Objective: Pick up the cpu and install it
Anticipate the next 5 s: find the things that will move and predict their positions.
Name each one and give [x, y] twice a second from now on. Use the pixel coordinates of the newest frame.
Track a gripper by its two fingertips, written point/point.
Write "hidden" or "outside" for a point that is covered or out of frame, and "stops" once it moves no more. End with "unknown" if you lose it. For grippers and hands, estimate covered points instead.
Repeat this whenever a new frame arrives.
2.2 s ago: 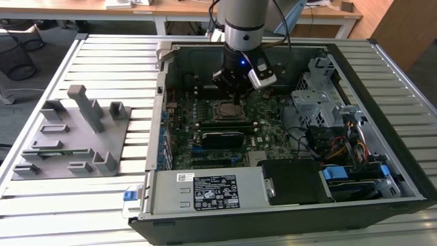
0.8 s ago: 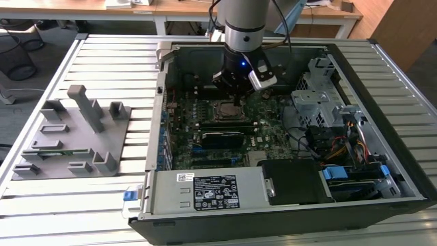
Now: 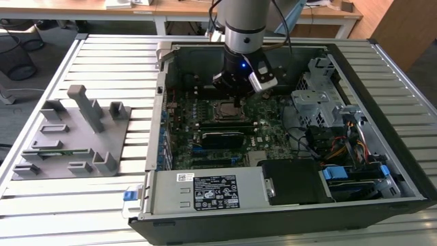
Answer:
metal CPU socket lever: [240, 105] [240, 106] [240, 106] [240, 107] [240, 107] [240, 108] [240, 110] [240, 111] [239, 112] [237, 113] [235, 114]
gripper: [236, 108]/[236, 108] [236, 109]/[236, 109] [237, 108]/[236, 108] [237, 109]/[237, 109] [237, 111]/[237, 111] [237, 112]/[237, 112] [238, 114]/[238, 114] [238, 117]/[237, 117] [237, 117]/[237, 117] [234, 118]/[234, 118] [230, 118]/[229, 118]

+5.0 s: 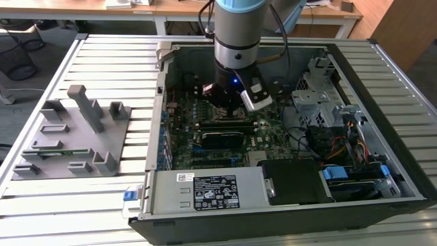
gripper: [230, 118]/[229, 118] [228, 118]/[227, 118] [227, 120]/[226, 120] [225, 120]/[224, 120] [223, 121]/[223, 121] [222, 122]/[221, 122] [221, 123]/[221, 123] [220, 123]/[219, 123] stops

